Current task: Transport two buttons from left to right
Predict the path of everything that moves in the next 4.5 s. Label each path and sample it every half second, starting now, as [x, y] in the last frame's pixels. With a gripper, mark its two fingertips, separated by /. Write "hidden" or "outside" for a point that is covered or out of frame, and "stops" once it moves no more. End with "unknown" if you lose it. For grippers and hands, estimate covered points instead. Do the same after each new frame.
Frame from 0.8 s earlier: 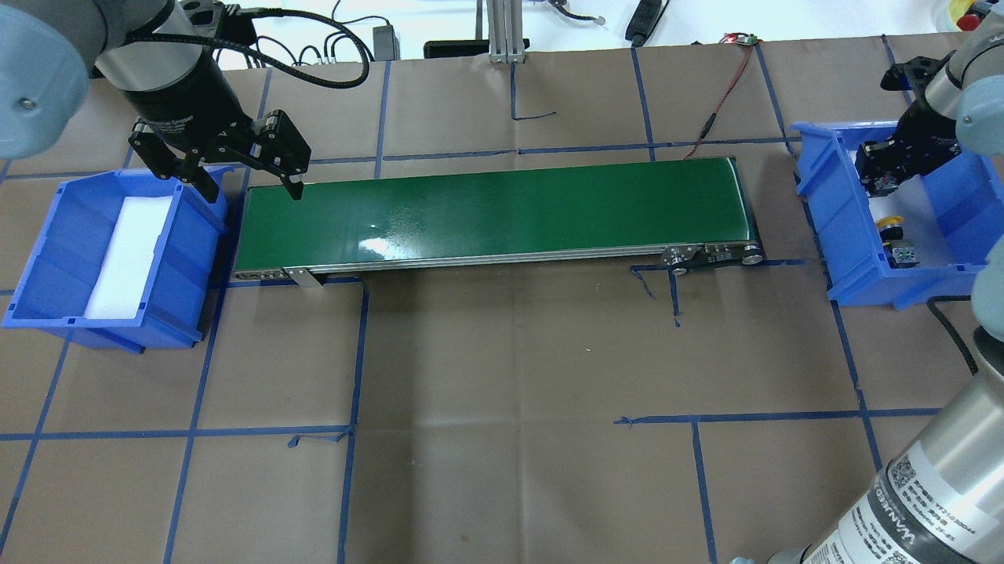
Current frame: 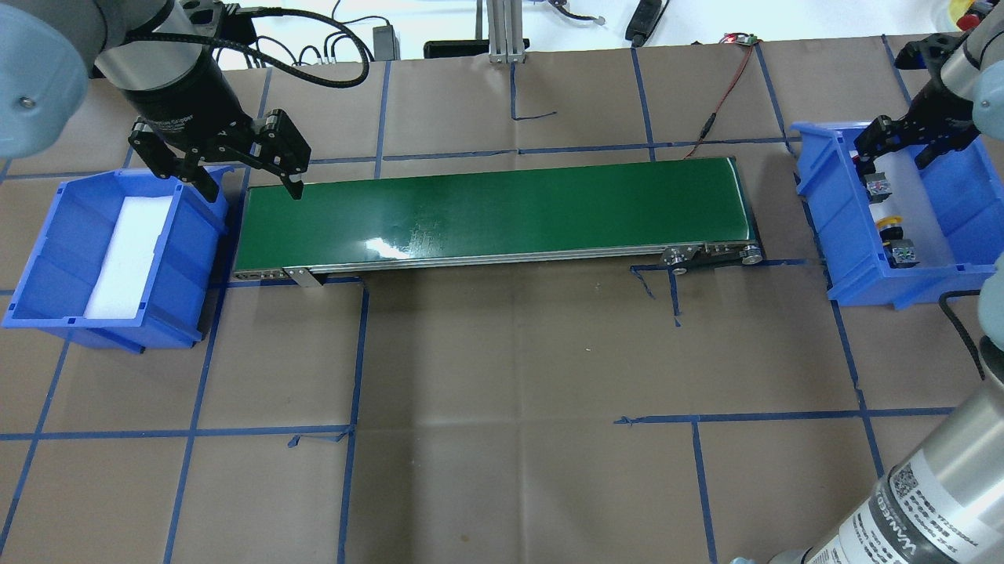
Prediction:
robot's right gripper: [865, 164]/[921, 162] [907, 88]/[977, 86] [837, 46]/[919, 51] [653, 95]/[736, 93] [625, 167]/[707, 164] [671, 173]/[757, 175] stops

